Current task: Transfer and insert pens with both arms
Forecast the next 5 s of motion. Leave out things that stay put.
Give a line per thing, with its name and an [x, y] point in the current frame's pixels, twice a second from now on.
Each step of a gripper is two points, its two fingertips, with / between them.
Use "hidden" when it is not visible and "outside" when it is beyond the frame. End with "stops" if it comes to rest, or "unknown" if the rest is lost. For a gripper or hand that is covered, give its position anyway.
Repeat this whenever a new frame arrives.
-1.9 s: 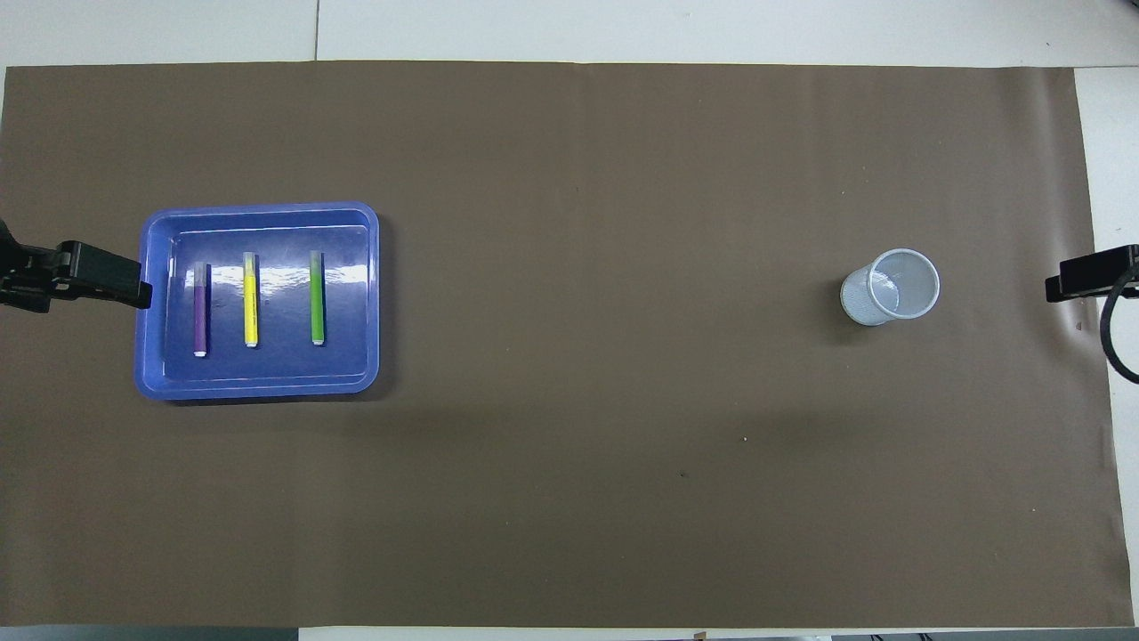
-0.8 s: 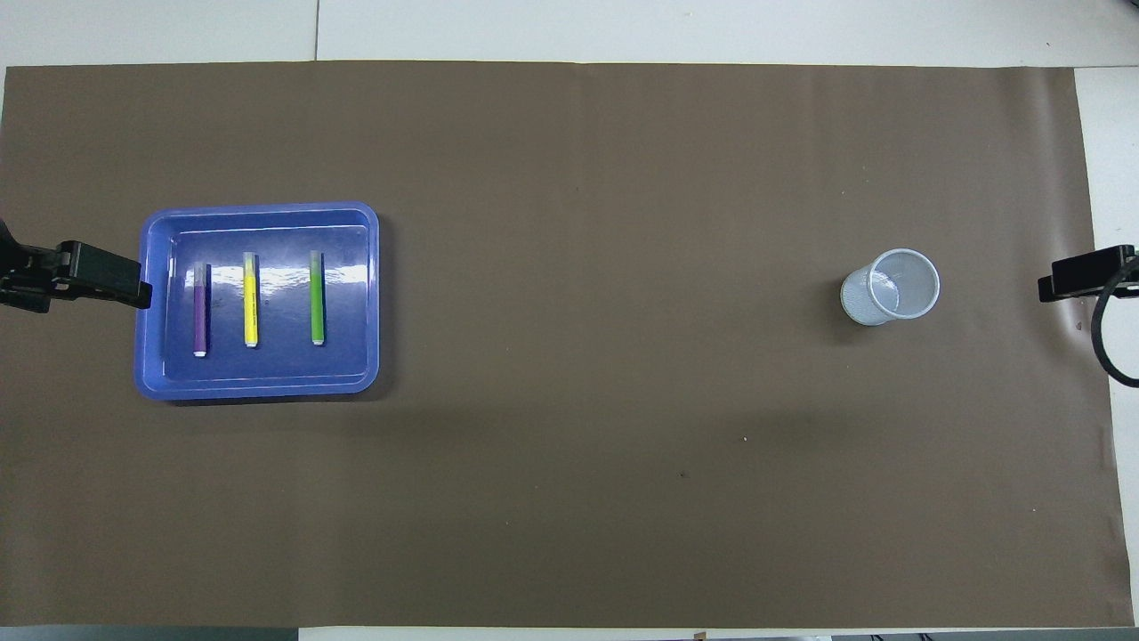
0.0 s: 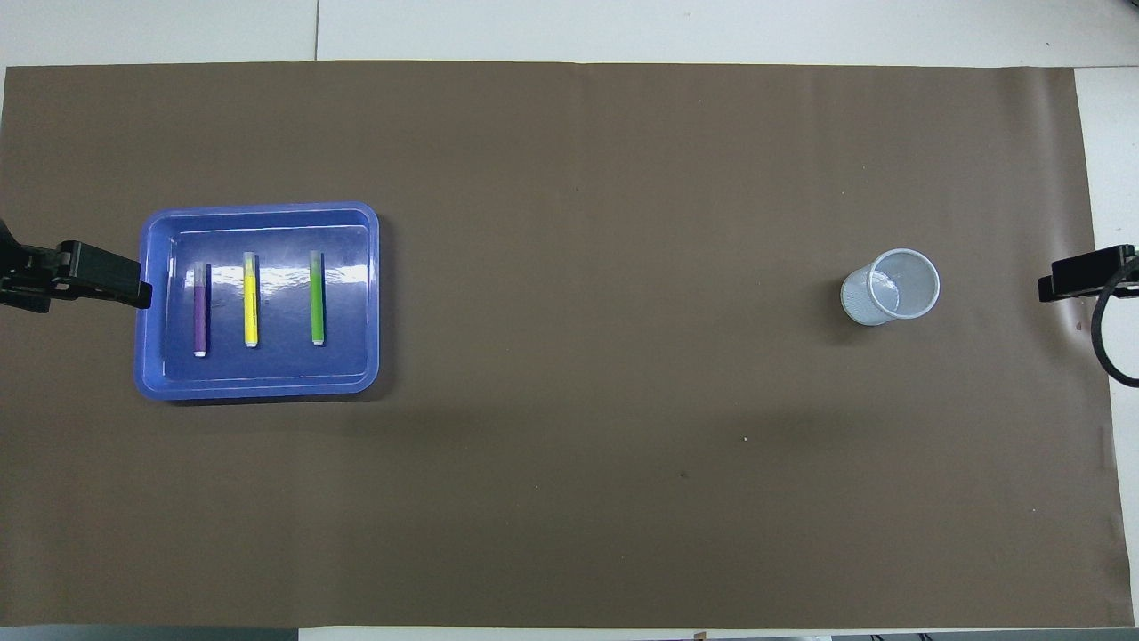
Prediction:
green pen: [317, 299] [317, 299] [317, 299] [317, 299] [317, 299] [316, 299] [298, 296] [344, 285] [495, 262] [619, 268] [669, 290]
robot's left gripper: [142, 296]/[46, 300] [152, 299]/[56, 303] [218, 270]/[135, 273] [301, 271]/[234, 272] [337, 277]/[277, 277] [328, 282]/[303, 282] [304, 279]/[293, 279] [333, 256]/[322, 262] [482, 242]/[475, 254] [605, 254]/[602, 268] [647, 276]/[643, 291]
robot's right gripper: outside/[1048, 290] outside/[1045, 290] [1097, 290]/[1006, 290] [1010, 311]/[935, 307] [940, 311]/[870, 308] [900, 331]/[840, 320] [853, 339]/[797, 320] [847, 347]/[793, 327] [806, 331]/[769, 297] [732, 321]/[701, 285] [716, 302]/[696, 271]

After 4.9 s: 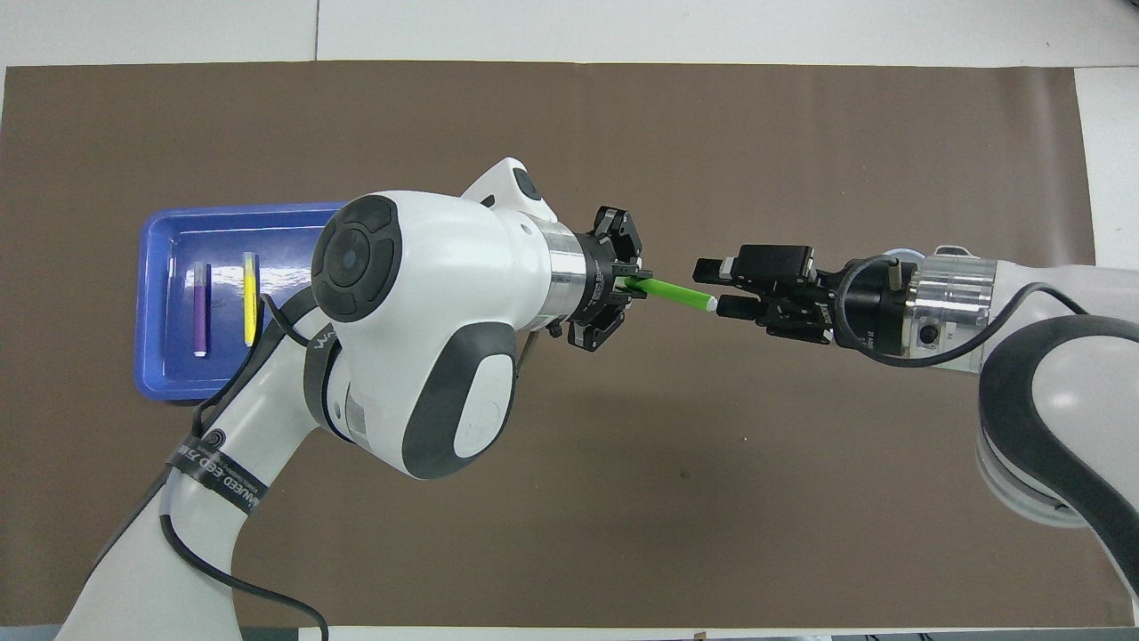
green pen: [667, 290] [680, 289] [683, 285] [681, 282] [678, 279] [747, 274] [887, 259] [920, 263] [911, 279] [902, 291] [892, 300]
robot's left gripper: [641, 272]/[637, 287] [659, 270]/[656, 285] [659, 268]/[655, 282] [655, 263]/[652, 278] [655, 259]/[650, 283] [618, 208]/[591, 286] [496, 218]/[445, 271] [362, 255]/[299, 272] [278, 282]/[214, 281] [281, 286]/[224, 283] [257, 284]/[242, 284]
robot's right gripper: [717, 304]/[696, 271] [707, 305]/[687, 277] [704, 303]/[687, 279] [698, 297]/[692, 289] [699, 295]/[693, 287] [753, 299]/[745, 295] [947, 253]/[933, 258] [964, 262]/[949, 268] [943, 275]/[930, 281] [935, 292]/[922, 298] [926, 301]/[909, 307]

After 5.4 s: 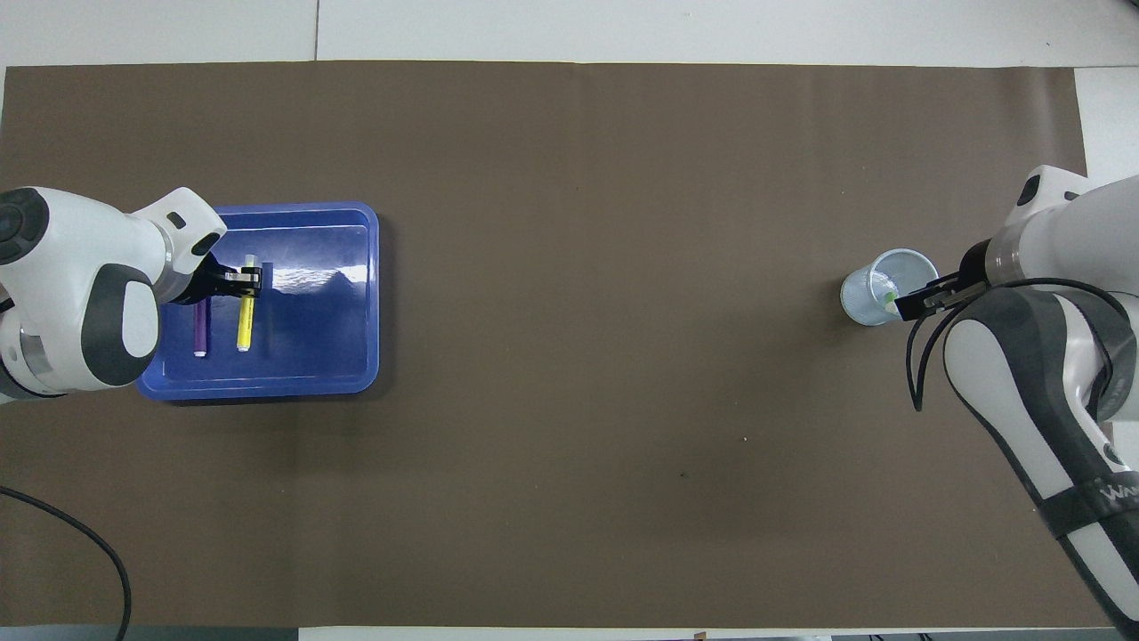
yellow pen: [247, 303] [288, 288] [417, 265] [550, 246] [630, 242] [644, 242] [650, 245] [677, 250] [708, 255] [800, 264] [944, 280]
robot's left gripper: [254, 287]/[243, 287] [291, 267]/[279, 270] [416, 247]/[408, 257] [540, 227]/[537, 240] [609, 226]/[608, 240] [622, 227]/[621, 242] [627, 231]/[626, 246] [626, 228]/[625, 243] [605, 217]/[584, 279] [480, 208]/[429, 257] [315, 253]/[253, 267]
robot's right gripper: [958, 281]/[903, 304] [911, 270]/[856, 285] [835, 273]/[796, 246] [758, 258]/[733, 211] [710, 267]/[682, 224] [685, 267]/[657, 229] [674, 258]/[658, 236] [670, 254]/[663, 244] [674, 254]/[667, 245] [882, 266]/[871, 264] [988, 270]/[976, 275]

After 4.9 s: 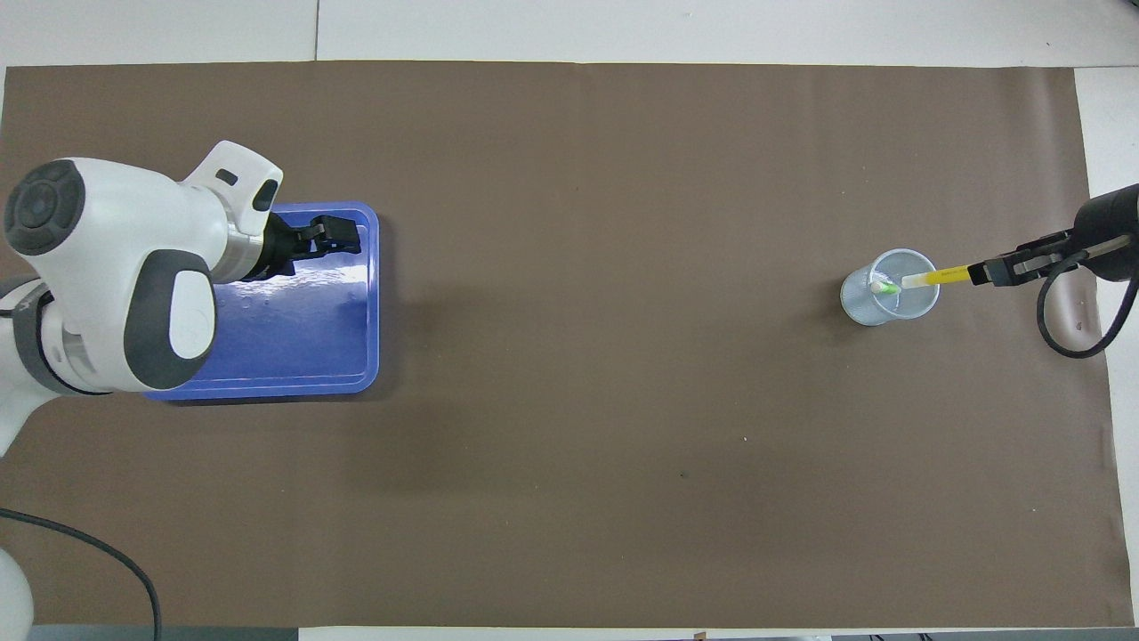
yellow pen: [945, 276] [939, 289] [919, 294] [897, 293] [881, 296] [881, 296] [881, 296] hidden hidden hidden hidden
purple pen: hidden [201, 310] [201, 310] [206, 310] [221, 309] [309, 287] [482, 249] [597, 252] [641, 257] stops
robot's left gripper: [356, 242]/[296, 264] [254, 277]/[190, 276] [230, 291]/[168, 287] [218, 305]/[184, 304] [225, 304]/[214, 305] [306, 272]/[295, 278] [482, 236]/[477, 249] [596, 242]/[594, 256] [635, 245]/[635, 260] stops
robot's right gripper: [987, 270]/[974, 274] [977, 283]/[965, 288] [963, 290]/[948, 297] [985, 266]/[929, 290] [856, 282]/[805, 264] [786, 280]/[737, 242] [730, 267]/[693, 217] [700, 268]/[665, 220] [689, 270]/[661, 232] [681, 265]/[663, 241] [676, 259]/[668, 249]

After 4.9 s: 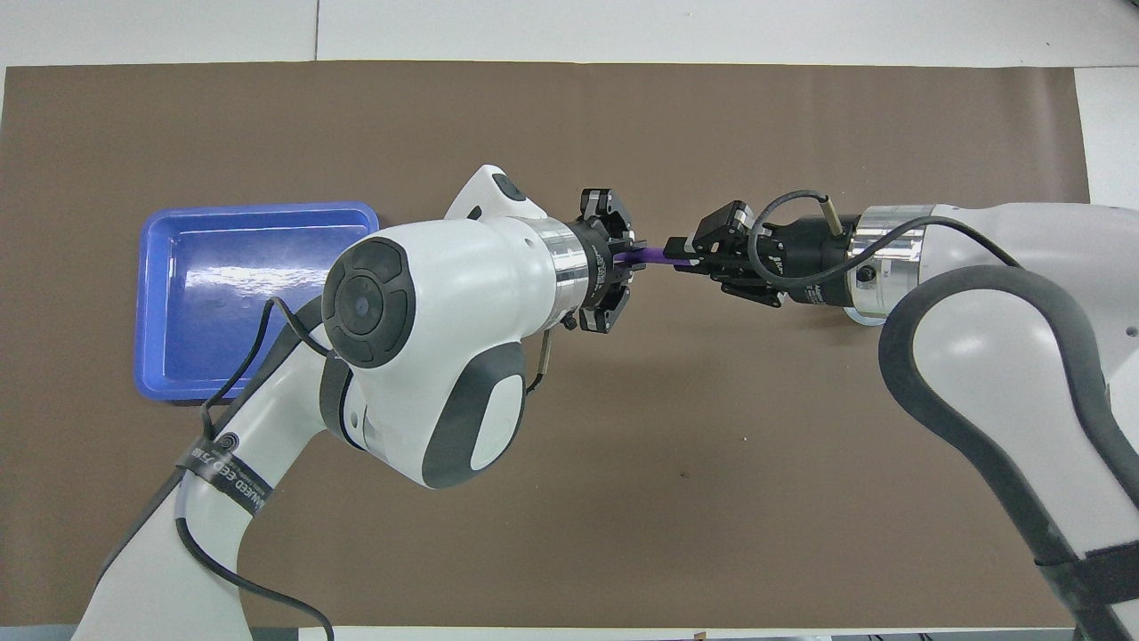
purple pen: [650, 256] [650, 257] [766, 264] [928, 281] [932, 286] [935, 290] [933, 291] [902, 301] stops
robot's left gripper: [636, 244]/[636, 258] [615, 216]/[610, 267] [510, 220]/[465, 283] [337, 231]/[272, 263] [194, 272]/[115, 282] [139, 276]/[46, 283] [146, 297]/[50, 300] [149, 290]/[54, 293] [146, 282]/[51, 286] stops
robot's right gripper: [676, 259]/[668, 249] [674, 260]/[666, 250] [833, 254]/[824, 247] [995, 277]/[986, 275] [995, 276]/[987, 274] [977, 281]/[968, 279] [978, 281]/[969, 281] [987, 281]/[964, 280] [1040, 260]/[993, 269] [1098, 289]/[1010, 302] [1121, 280]/[1026, 287]

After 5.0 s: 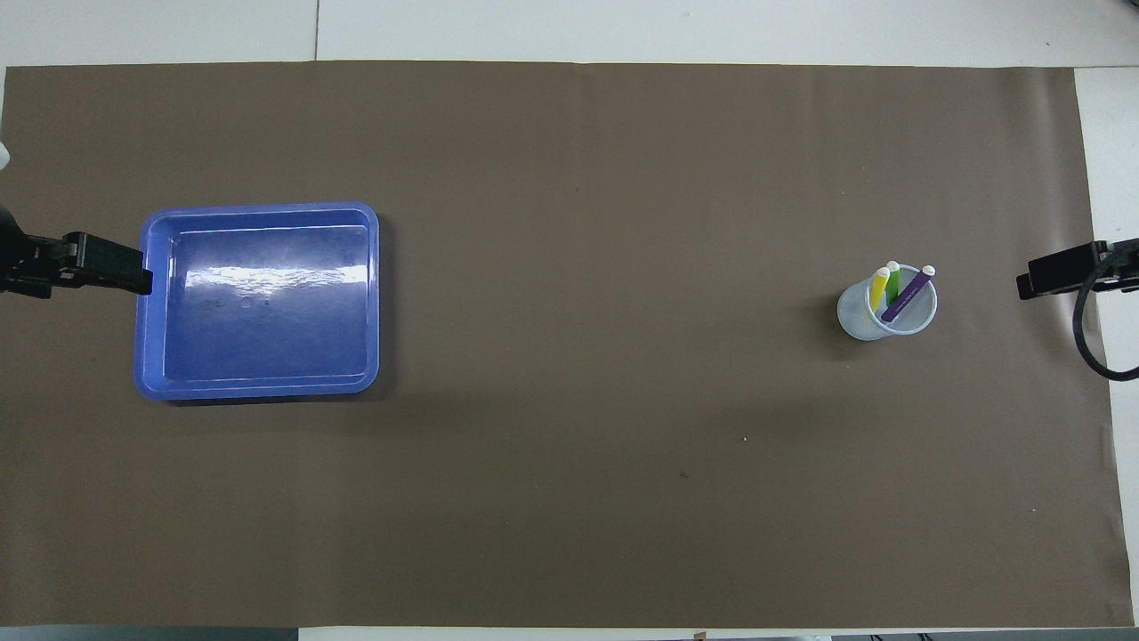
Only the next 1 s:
robot's right gripper: [1121, 280]/[1025, 287] [1114, 287]/[1016, 297] [1120, 302]/[1022, 311]

